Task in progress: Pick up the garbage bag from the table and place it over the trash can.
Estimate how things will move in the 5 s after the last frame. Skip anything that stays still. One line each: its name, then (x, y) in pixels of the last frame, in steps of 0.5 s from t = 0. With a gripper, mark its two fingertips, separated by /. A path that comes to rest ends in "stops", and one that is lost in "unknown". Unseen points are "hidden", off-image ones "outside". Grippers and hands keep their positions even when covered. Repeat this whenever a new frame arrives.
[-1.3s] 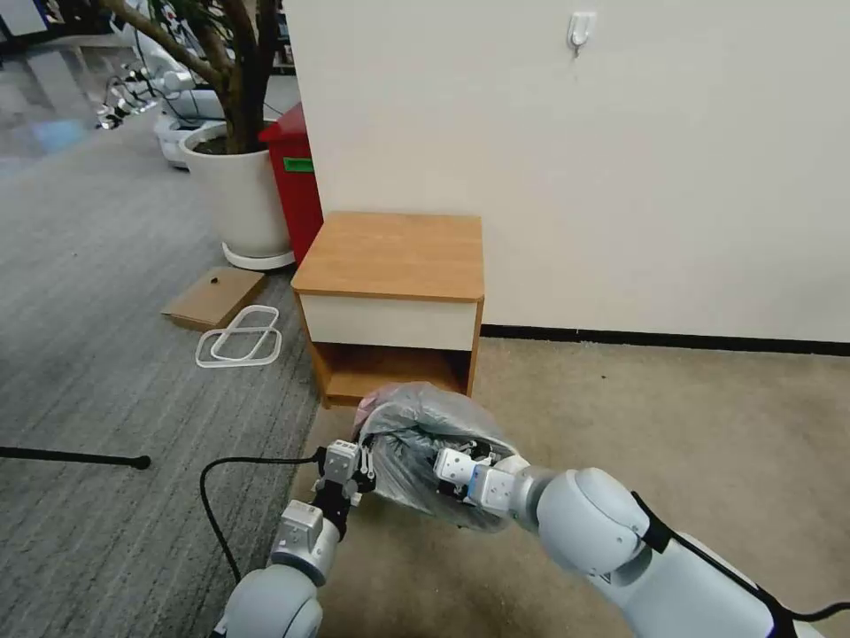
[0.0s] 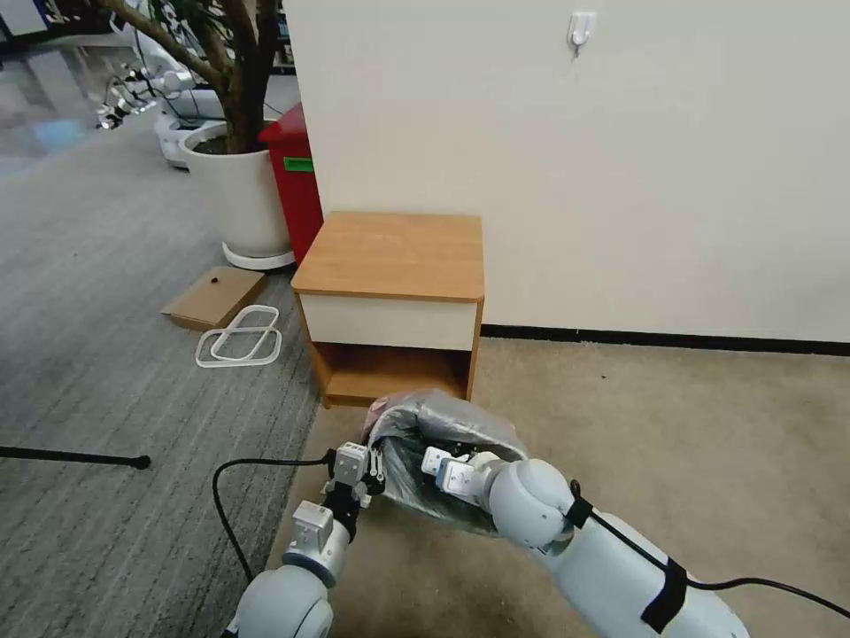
gray plastic garbage bag: (442, 460) (443, 457) (443, 455) (440, 451) (437, 441) (438, 445) (445, 470) (440, 493) (434, 490) (442, 488) (441, 488)
pale green trash can: (442, 467) (443, 463) (443, 461) (439, 456) (437, 446) (437, 449) (443, 474) (438, 498) (433, 497) (441, 497) (441, 497)
robot's left gripper: (383, 427)/(384, 427) (384, 423)/(384, 423) (382, 422)/(382, 422) (376, 418)/(377, 418) (372, 414)/(372, 414) (370, 423)/(370, 423) (373, 462)/(373, 462) (370, 479)/(370, 479) (362, 484)/(369, 483) (347, 475)/(382, 471) (263, 386)/(321, 384)
robot's right gripper: (437, 458)/(437, 458) (439, 455)/(439, 455) (442, 454)/(442, 454) (441, 454)/(441, 454) (439, 450)/(439, 450) (452, 425)/(451, 426) (587, 306)/(573, 310) (631, 311)/(575, 321) (638, 322)/(564, 333) (637, 326)/(564, 337) (670, 328)/(591, 336)

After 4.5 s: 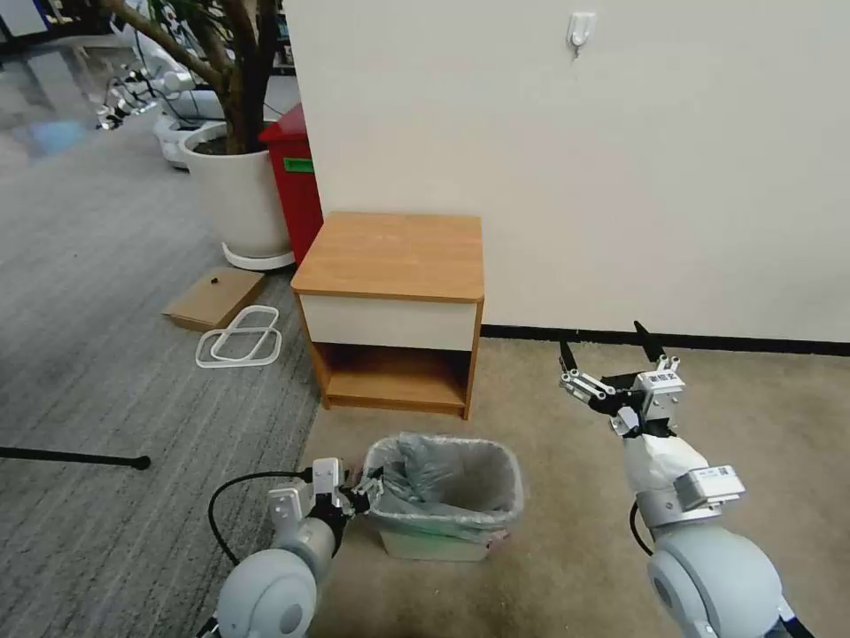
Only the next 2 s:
robot's left gripper: (347, 475)/(382, 471) (263, 386)/(321, 384) (193, 392)/(262, 386) (213, 427)/(277, 419) (214, 428)/(278, 420)
robot's right gripper: (637, 326)/(564, 337) (670, 328)/(591, 336) (654, 374)/(581, 382) (648, 406)/(580, 412) (646, 407)/(579, 412)

